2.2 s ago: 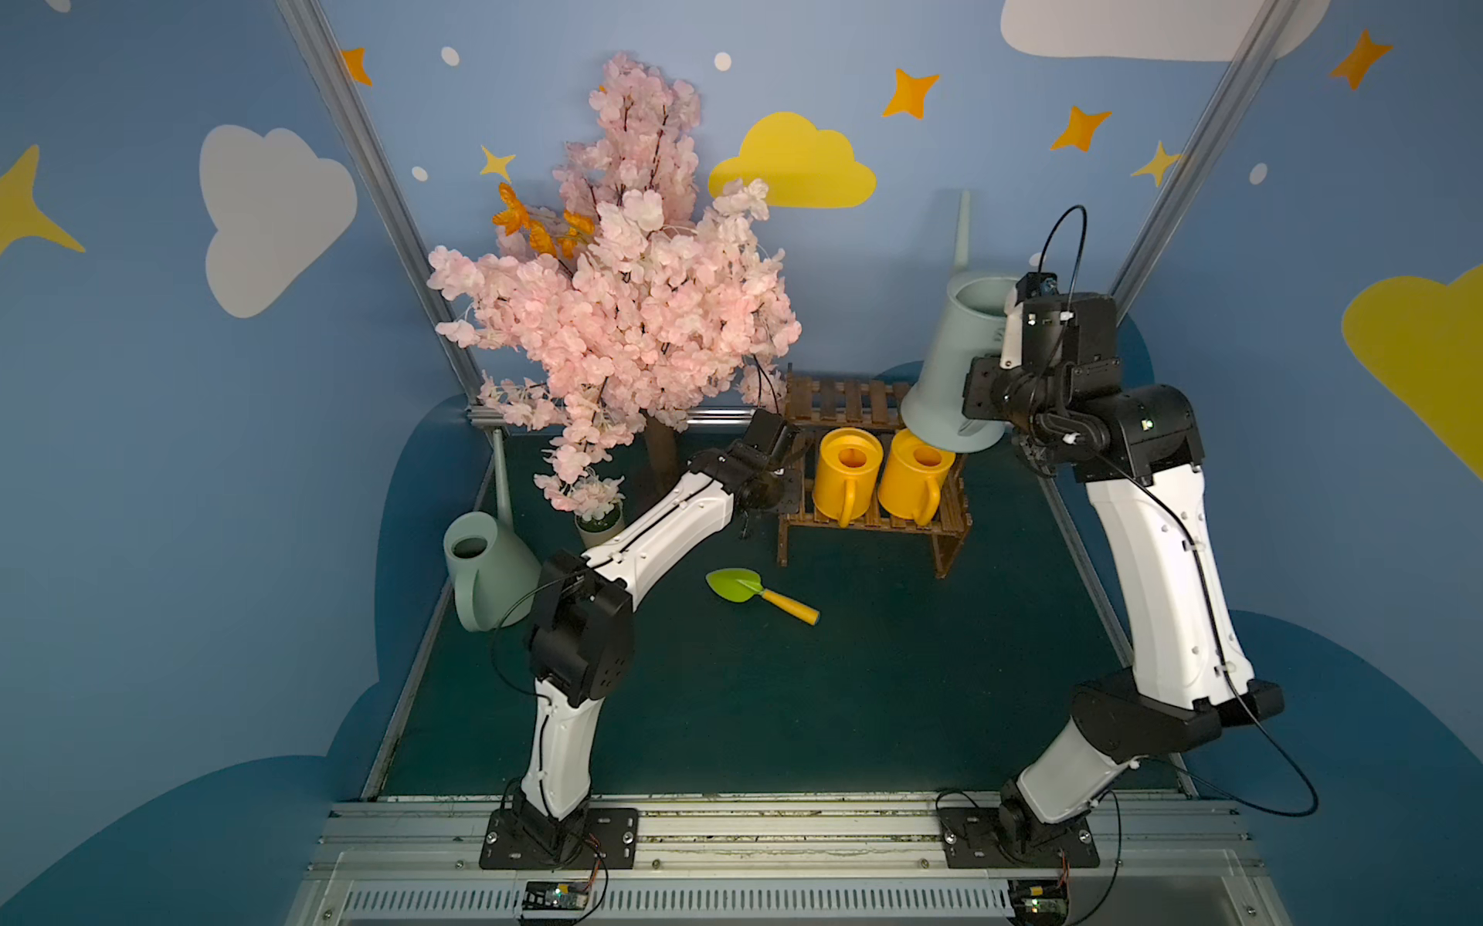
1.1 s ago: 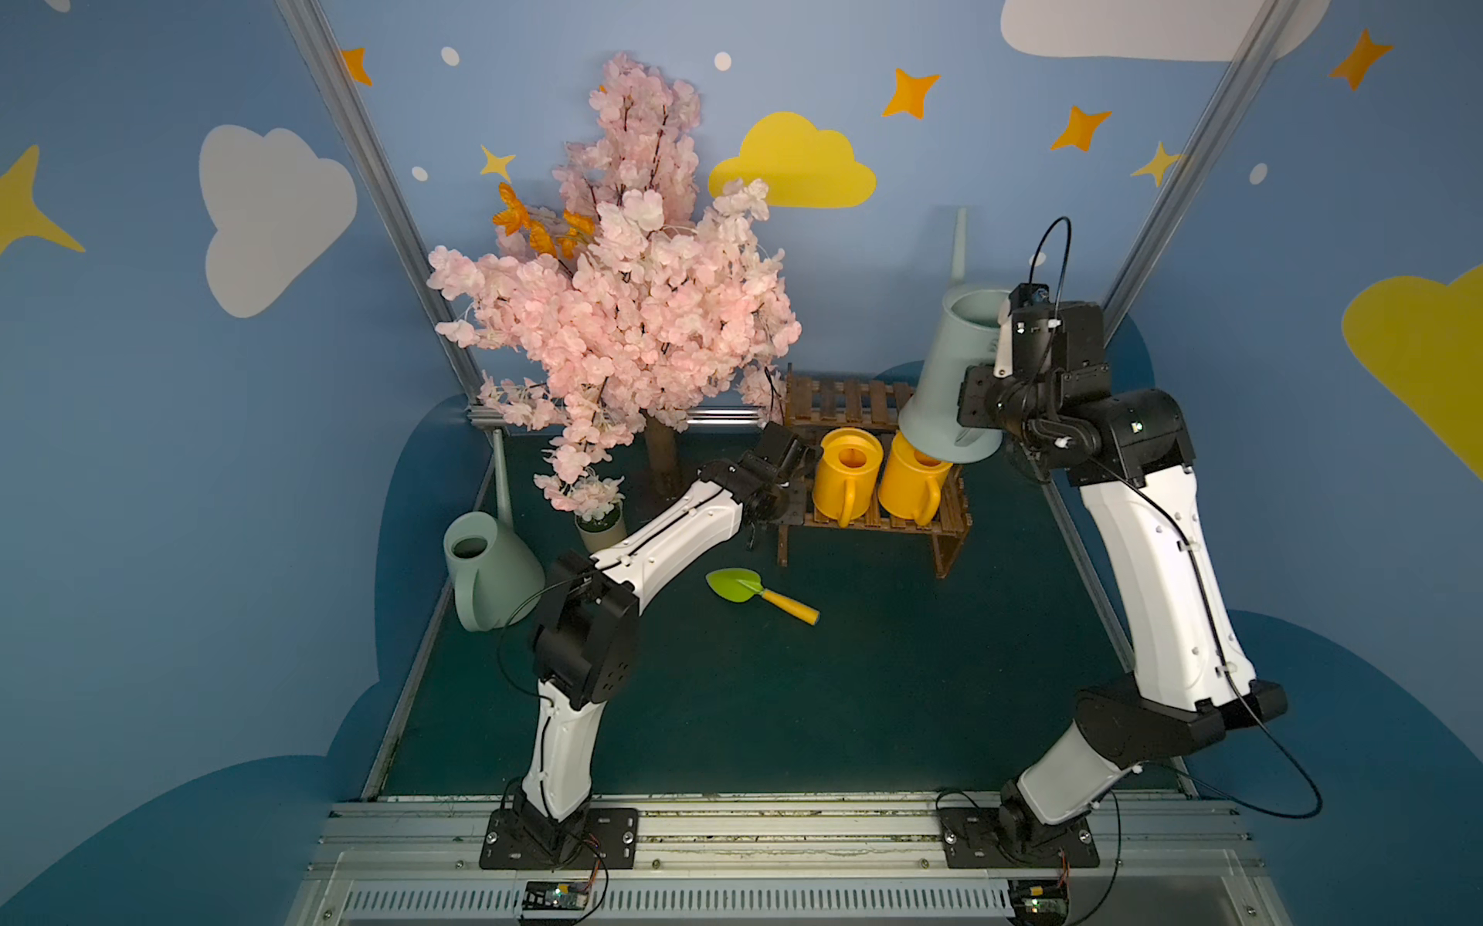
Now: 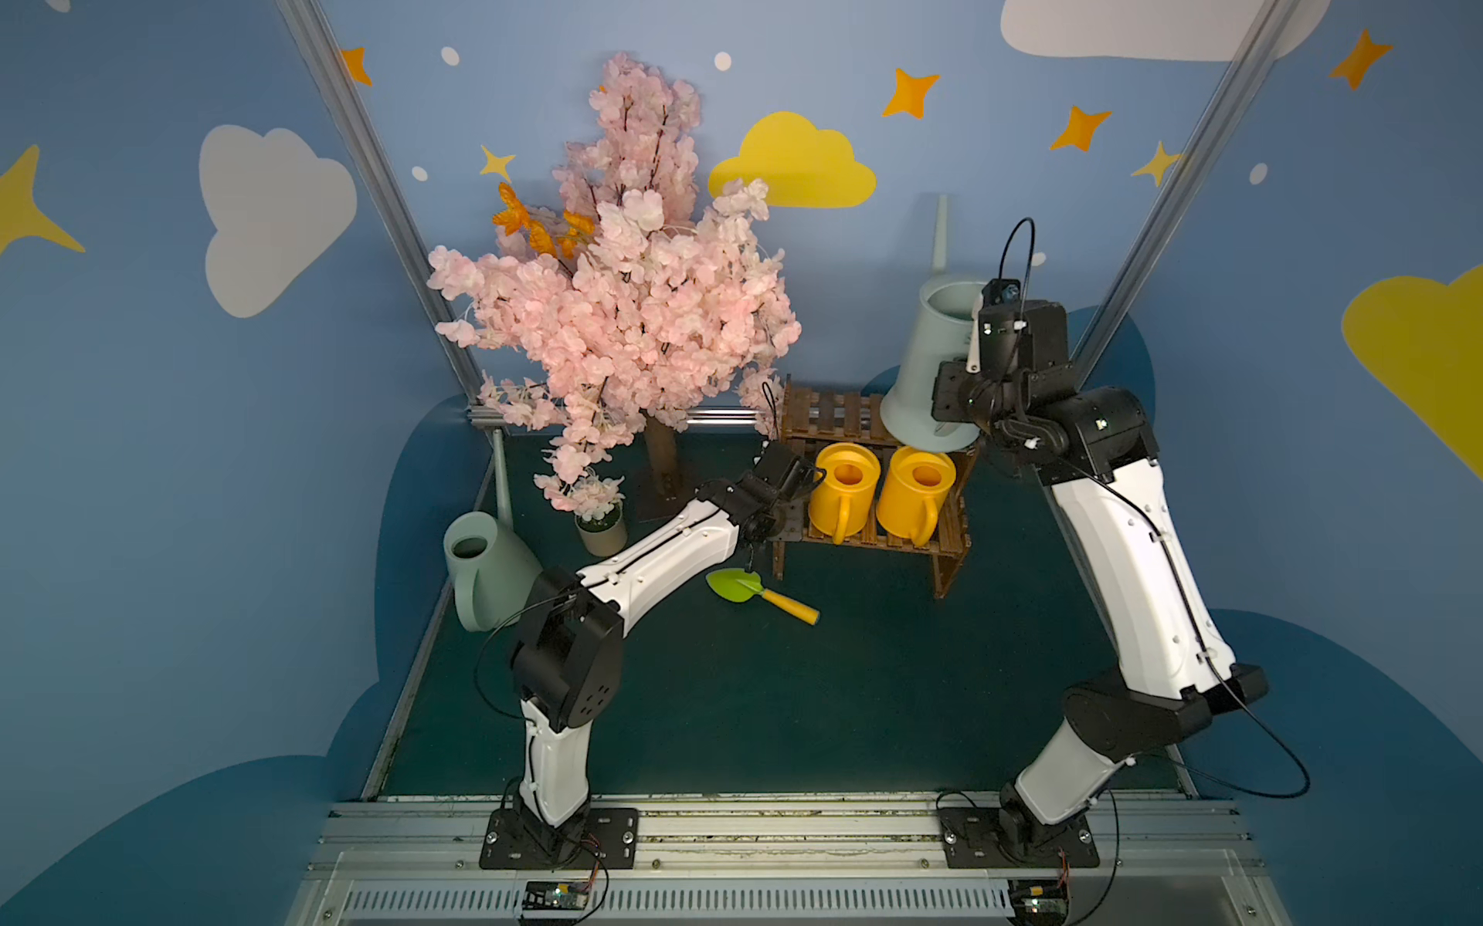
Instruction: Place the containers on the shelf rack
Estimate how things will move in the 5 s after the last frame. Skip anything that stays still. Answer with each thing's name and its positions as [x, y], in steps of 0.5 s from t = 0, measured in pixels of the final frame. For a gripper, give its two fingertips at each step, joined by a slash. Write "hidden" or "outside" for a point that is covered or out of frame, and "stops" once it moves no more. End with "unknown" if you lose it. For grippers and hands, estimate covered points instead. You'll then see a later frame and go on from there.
left gripper: [795, 514]/[781, 519] [793, 521]/[779, 526] [793, 519]/[776, 532] [787, 527]/[772, 547] [782, 535]/[768, 562] [668, 536]/[669, 580] [565, 563]/[575, 607] [554, 565]/[563, 609] [542, 576]/[552, 618] [529, 575]/[538, 612] [516, 573]/[524, 606]
right gripper: [941, 382]/[950, 370] [922, 382]/[934, 370] [920, 387]/[938, 368] [933, 397]/[951, 367] [945, 408]/[964, 366] [938, 462]/[955, 426] [795, 539]/[830, 530] [790, 560]/[825, 546] [797, 553]/[832, 539] [803, 556]/[838, 542] [809, 559]/[844, 546]

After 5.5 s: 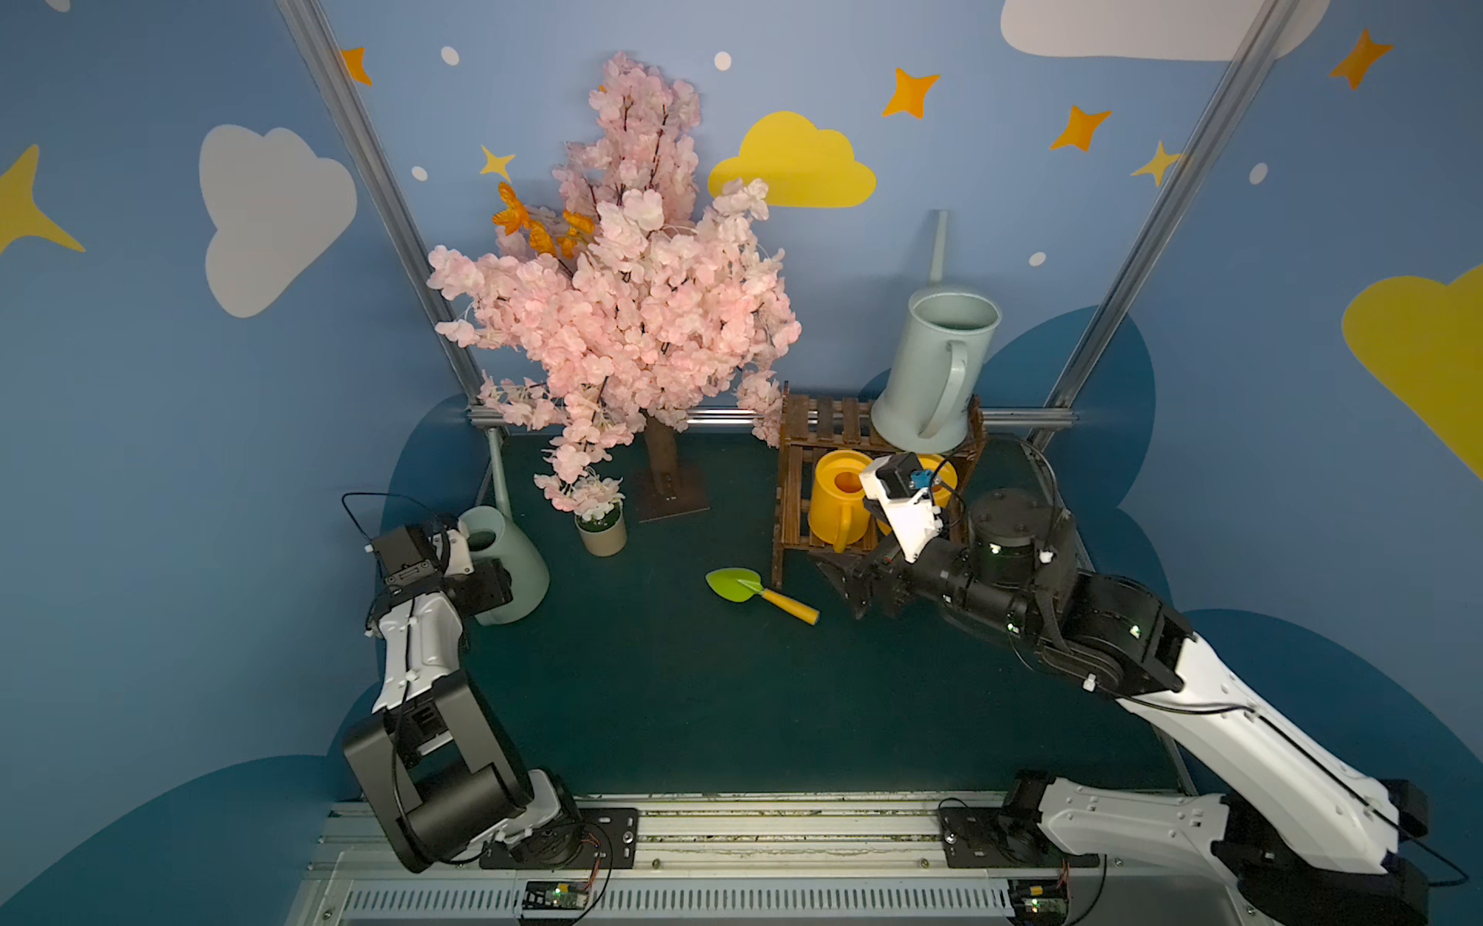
sage green watering can: [503, 560] [506, 558] [508, 557] [507, 553] [507, 553] [513, 558] [527, 569] [542, 581] [573, 599] [614, 609] [630, 613]
left gripper: [503, 572]/[510, 600] [514, 573]/[522, 600] [524, 574]/[535, 600] [533, 572]/[552, 595] [522, 577]/[542, 589] [523, 584]/[539, 593] [534, 597]/[549, 605] [545, 611]/[559, 618] [573, 630]/[587, 637] [602, 644]/[616, 651] [644, 655]/[658, 662]
right gripper: [816, 563]/[850, 549] [828, 561]/[864, 549] [841, 559]/[877, 549] [841, 560]/[878, 549] [847, 548]/[885, 541] [850, 545]/[892, 536] [856, 549]/[904, 528] [861, 553]/[915, 520] [871, 547]/[932, 517] [890, 549]/[955, 519] [894, 549]/[962, 519]

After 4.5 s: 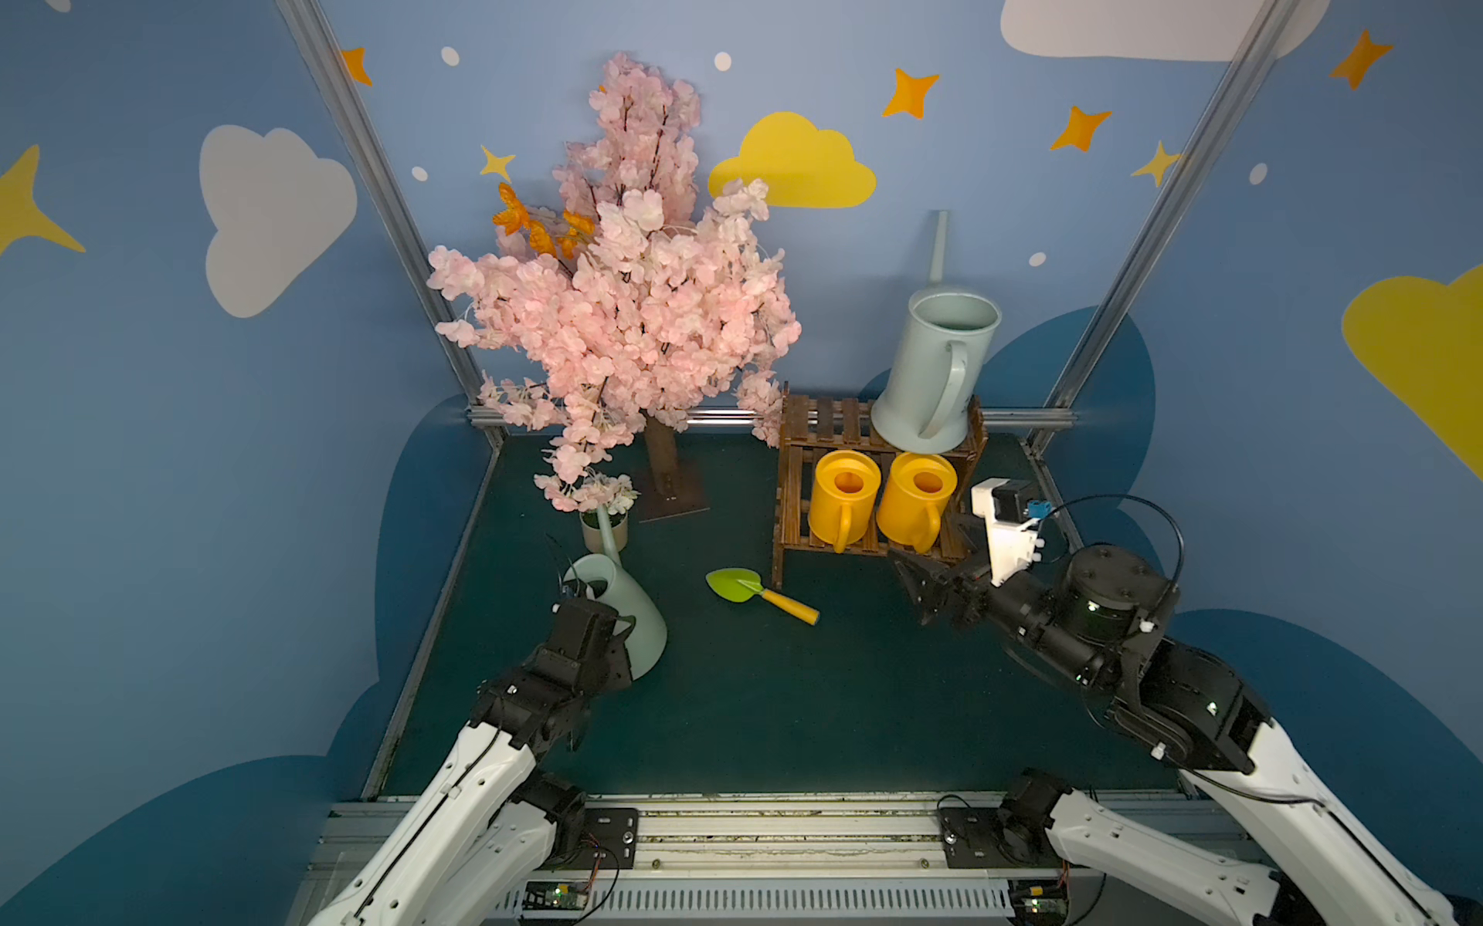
sage green watering can: [614, 609] [630, 613] [630, 616] [643, 618] [655, 620] [667, 623] [694, 605] [711, 576] [769, 523] [817, 467] [826, 432]
left gripper: [602, 644]/[616, 651] [644, 655]/[658, 662] [633, 660]/[646, 667] [638, 659]/[651, 667] [643, 658]/[656, 667] [649, 657]/[660, 667] [654, 644]/[665, 655] [664, 618]/[676, 630] [725, 557]/[736, 569] [785, 496]/[799, 506] [807, 461]/[821, 470]
right gripper: [890, 549]/[955, 519] [894, 549]/[962, 519] [897, 549]/[962, 519] [904, 550]/[968, 521] [911, 552]/[974, 523] [918, 553]/[980, 526] [928, 555]/[992, 529] [940, 554]/[1009, 530] [954, 557]/[1024, 532] stops

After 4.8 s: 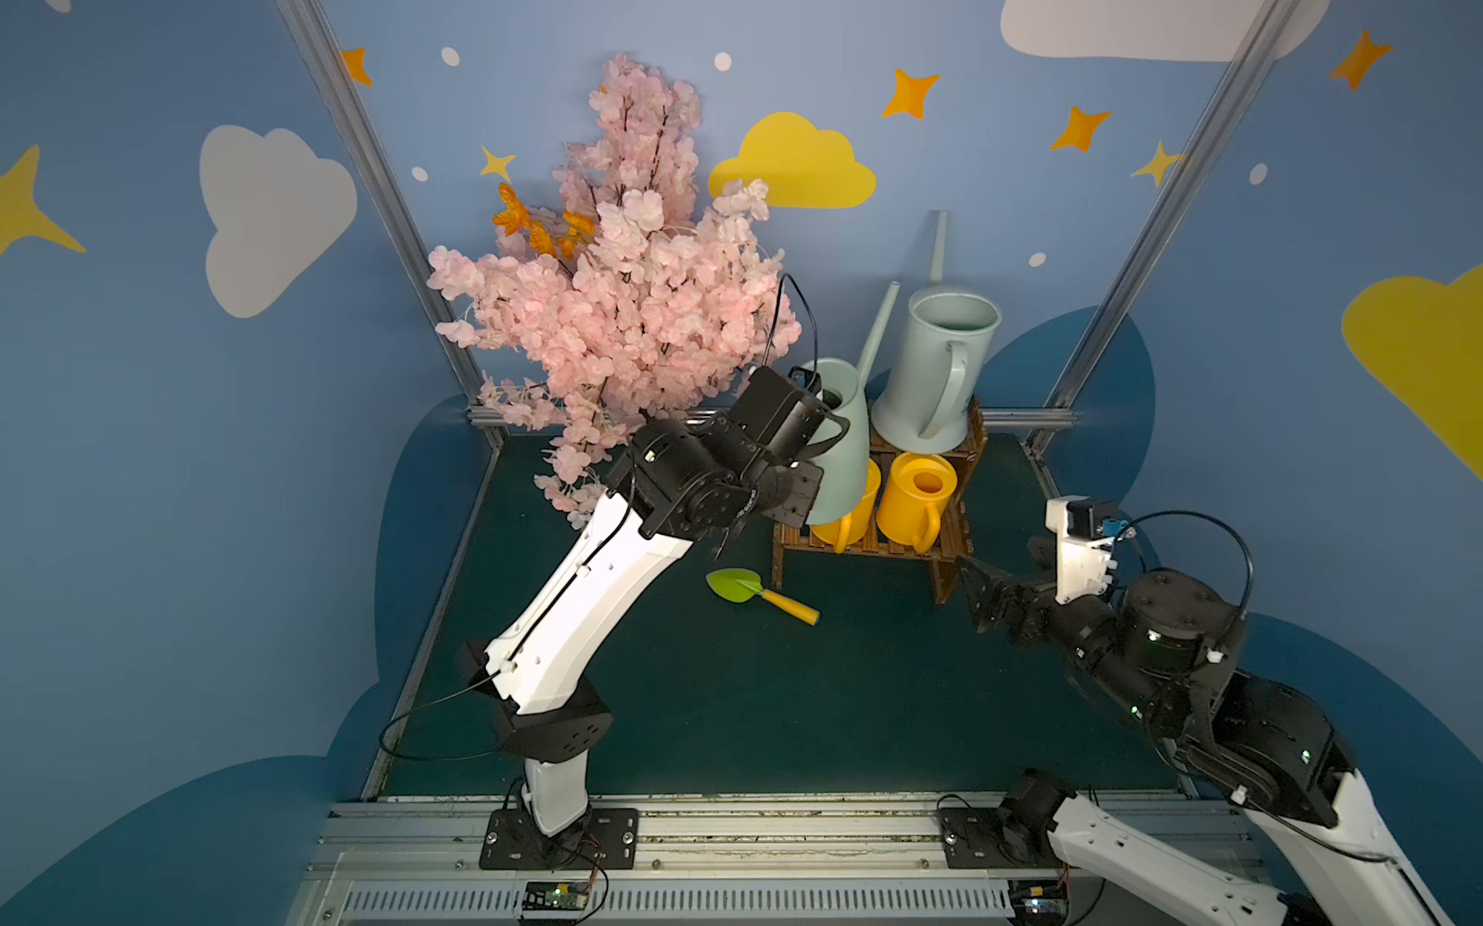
sage green watering can: [825, 440] [827, 421] [829, 394] [835, 380] stops
left gripper: [802, 470]/[816, 479] [815, 449]/[829, 456] [818, 424]/[832, 431] [825, 413]/[839, 420] [829, 410]/[843, 417] [841, 410]/[855, 417] [843, 411]/[857, 418] [843, 412]/[859, 420] [842, 411]/[864, 421] stops

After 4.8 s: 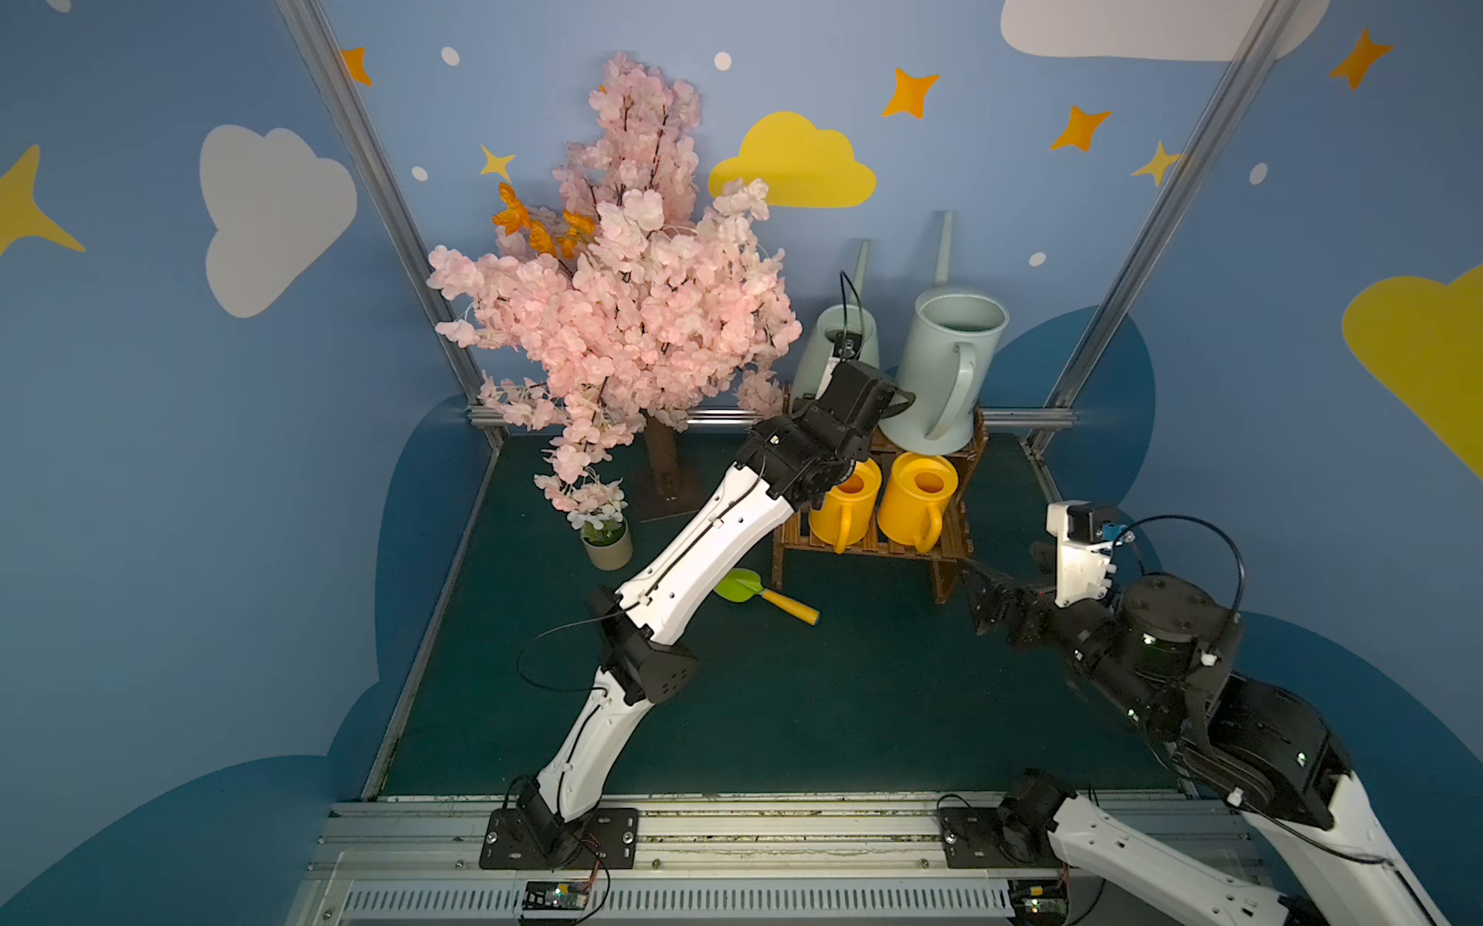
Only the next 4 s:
left gripper: [841, 410]/[871, 424] [843, 413]/[877, 428] [846, 417]/[883, 433] [793, 467]/[828, 483] [682, 542]/[715, 552] [624, 579]/[653, 583] [618, 586]/[641, 586] [626, 578]/[649, 578] [628, 574]/[649, 574]
right gripper: [959, 560]/[1031, 544] [959, 560]/[1030, 545] [959, 560]/[1029, 546] [955, 560]/[1016, 552] [957, 573]/[1004, 568] [976, 596]/[1013, 587] [997, 608]/[1027, 595] [990, 580]/[1020, 570] [994, 586]/[1024, 574]

